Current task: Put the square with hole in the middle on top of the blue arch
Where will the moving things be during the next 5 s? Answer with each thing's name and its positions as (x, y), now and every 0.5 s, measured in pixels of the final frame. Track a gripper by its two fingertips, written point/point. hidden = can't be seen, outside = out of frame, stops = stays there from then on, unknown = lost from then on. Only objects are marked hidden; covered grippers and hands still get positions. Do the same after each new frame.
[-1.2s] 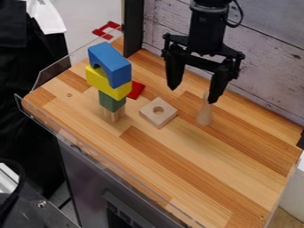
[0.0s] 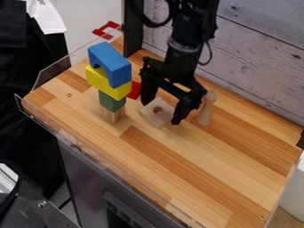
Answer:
wooden square block with hole: (158, 112) (158, 112) (158, 112) (158, 112) (157, 112) (156, 112) (156, 113) (172, 89) (181, 49) (153, 21) (117, 1)
black robot gripper: (144, 105)/(174, 124) (142, 107)/(172, 125) (140, 107)/(170, 125) (138, 106)/(168, 124) (136, 105)/(167, 122) (136, 107)/(167, 123) (138, 110)/(166, 125) (154, 88)/(184, 101) (163, 49)/(196, 59) outside outside

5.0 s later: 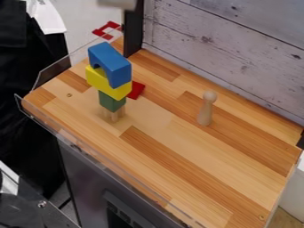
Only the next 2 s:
wooden square block with hole: (117, 1) (106, 40) (109, 45) (108, 47) (106, 49)
black robot gripper: outside (84, 40)/(127, 44) (88, 46)/(130, 50) (89, 45)/(131, 50) (86, 40)/(131, 46)

